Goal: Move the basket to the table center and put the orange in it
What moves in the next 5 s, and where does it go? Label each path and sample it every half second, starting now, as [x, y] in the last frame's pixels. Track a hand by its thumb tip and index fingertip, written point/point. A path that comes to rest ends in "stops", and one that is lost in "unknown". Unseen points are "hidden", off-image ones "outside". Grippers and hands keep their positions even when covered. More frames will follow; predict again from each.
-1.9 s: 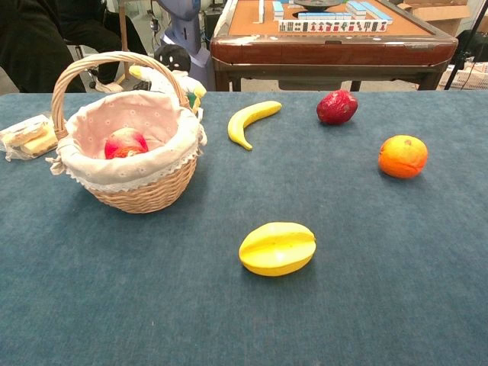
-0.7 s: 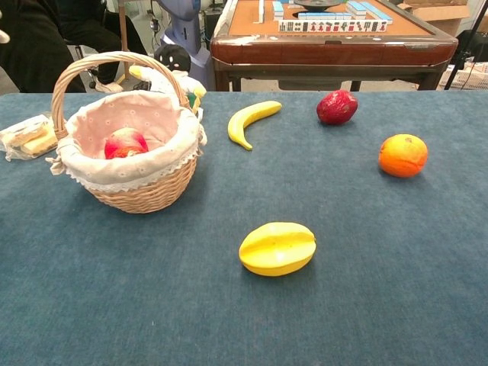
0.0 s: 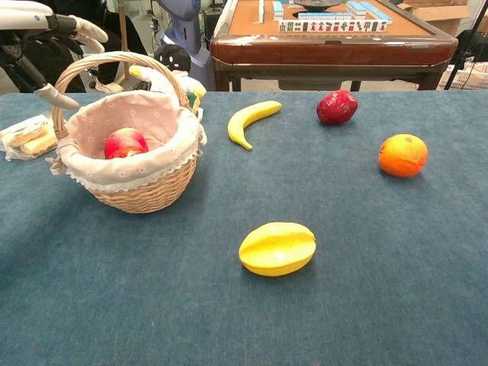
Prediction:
wicker basket with cloth lining: [129, 143] [129, 143] [129, 143] [116, 143] [112, 138] [136, 124] [192, 112] [245, 117] [240, 138] [230, 147] [228, 147]
pink-red peach: [126, 148] [126, 148] [126, 148] [112, 148] [113, 142] [144, 128] [198, 119] [243, 122] [243, 138] [234, 146] [230, 147]
red-yellow apple: [129, 165] [129, 165] [129, 165] [117, 166] [125, 161] [162, 147] [215, 138] [259, 144] [257, 159] [229, 165] [214, 165]
left robot hand: [77, 107]/[102, 50] [98, 115]/[108, 91] [111, 118]/[119, 94] [113, 109]/[115, 84] [123, 90]/[118, 67] [157, 61]/[147, 41] [224, 37]/[211, 17] [286, 46]/[273, 26] [289, 75]/[284, 54] [265, 81]/[267, 59] [191, 66]/[200, 37]

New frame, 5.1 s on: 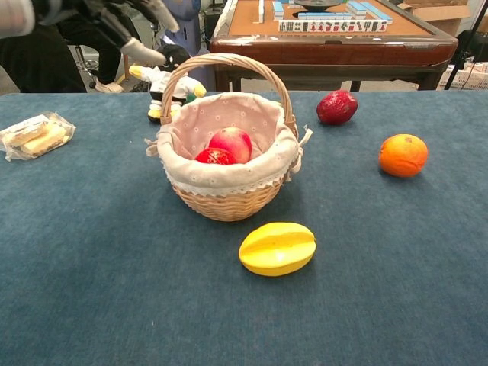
orange: [403, 156] [403, 156] [403, 156] [403, 156] [403, 156] [399, 152] [383, 140] [323, 126] [264, 121] [247, 163] [248, 166]
left robot hand: [163, 60]/[176, 29] [35, 79]/[50, 40] outside outside outside outside outside outside outside outside outside
right robot hand: outside outside outside [480, 148]/[446, 93] [450, 159]/[409, 112] [422, 160]/[389, 125] [408, 146]/[369, 114] [356, 135]/[308, 93] [295, 132]/[248, 83] [273, 135]/[219, 69] [320, 117]/[263, 52]

